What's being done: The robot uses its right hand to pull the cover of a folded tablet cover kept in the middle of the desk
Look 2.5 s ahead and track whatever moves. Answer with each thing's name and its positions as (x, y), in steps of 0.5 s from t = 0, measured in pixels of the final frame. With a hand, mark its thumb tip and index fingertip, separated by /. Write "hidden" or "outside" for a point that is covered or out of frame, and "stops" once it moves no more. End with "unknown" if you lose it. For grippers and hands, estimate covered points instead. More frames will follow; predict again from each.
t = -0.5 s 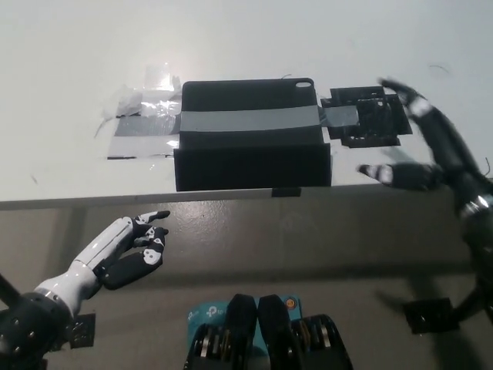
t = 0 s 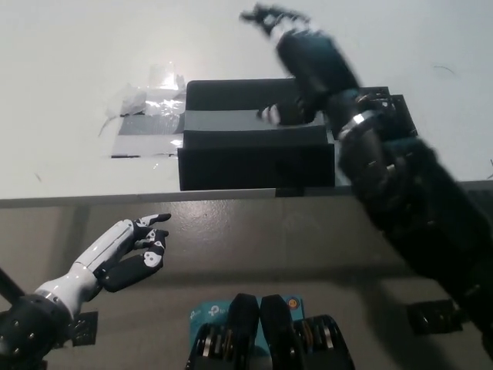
black tablet cover: (252, 135) (252, 135) (252, 135) (253, 137) (264, 134) (250, 167)
left robot hand: (160, 230)/(171, 216) (161, 232)/(172, 217) (161, 230)/(172, 215) (160, 228)/(170, 214) (162, 218)/(173, 203) (163, 217)/(174, 203)
right robot hand: (257, 114)/(240, 16) (277, 187)/(257, 114) (283, 206)/(273, 142) (278, 208)/(272, 160) (289, 211)/(282, 163) (288, 296)/(288, 259)

